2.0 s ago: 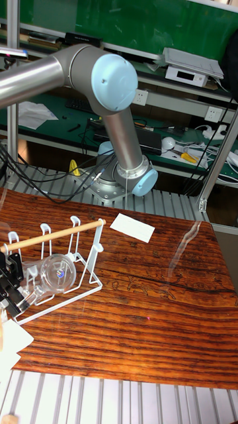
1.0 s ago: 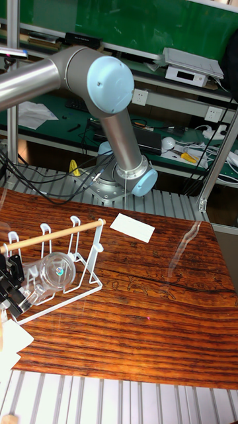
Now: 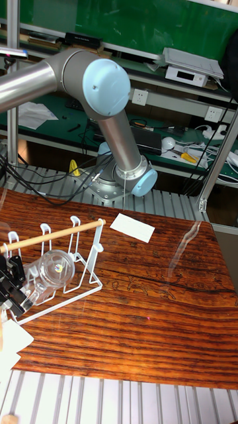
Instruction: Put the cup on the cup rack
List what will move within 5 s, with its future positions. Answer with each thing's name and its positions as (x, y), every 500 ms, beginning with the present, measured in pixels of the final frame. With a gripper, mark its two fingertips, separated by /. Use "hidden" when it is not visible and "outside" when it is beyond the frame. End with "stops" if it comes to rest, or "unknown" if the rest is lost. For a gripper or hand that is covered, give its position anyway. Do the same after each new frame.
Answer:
white wire cup rack with wooden handle: (54, 268) (54, 268) (54, 268) (54, 268) (54, 267) (55, 267) (56, 267) (58, 265) (61, 264) stops
black two-finger gripper: (29, 305)/(22, 314) (31, 305)/(23, 313) (31, 306)/(24, 314) (30, 308)/(23, 317) (30, 308)/(23, 317) (30, 308)/(23, 317) (30, 307)/(24, 316) (32, 305)/(26, 314) (34, 303)/(28, 312) (34, 301)/(28, 312) (35, 299)/(28, 312)

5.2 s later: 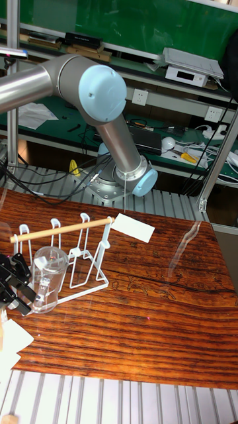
clear plastic cup with handle: (48, 279) (48, 275) (48, 272) (48, 270) (47, 268) (46, 267) (45, 266) (43, 268) (40, 271) stops
white wire cup rack with wooden handle: (61, 263) (62, 262) (62, 260) (63, 259) (64, 258) stops
black two-finger gripper: (35, 298)/(28, 312) (35, 296)/(28, 309) (35, 294)/(28, 307) (35, 293)/(29, 305) (34, 291)/(28, 304) (31, 290)/(25, 303) (29, 288)/(23, 300) outside outside outside outside

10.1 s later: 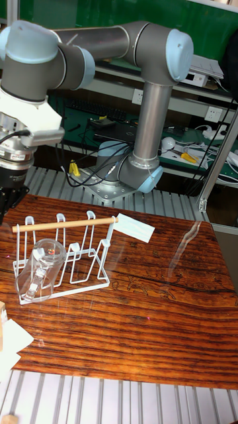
clear plastic cup with handle: (41, 270) (41, 270) (41, 270) (41, 270) (42, 271) (43, 273) (44, 275) (45, 276) stops
black two-finger gripper: (0, 225)/(0, 224) (0, 231)/(0, 230) (1, 234)/(0, 233) (2, 233)/(0, 233) (6, 235)/(3, 235) (12, 238)/(7, 238) (12, 241)/(7, 241) (13, 231)/(8, 231) (15, 213)/(9, 212) (35, 203)/(30, 203) (70, 202)/(64, 201)

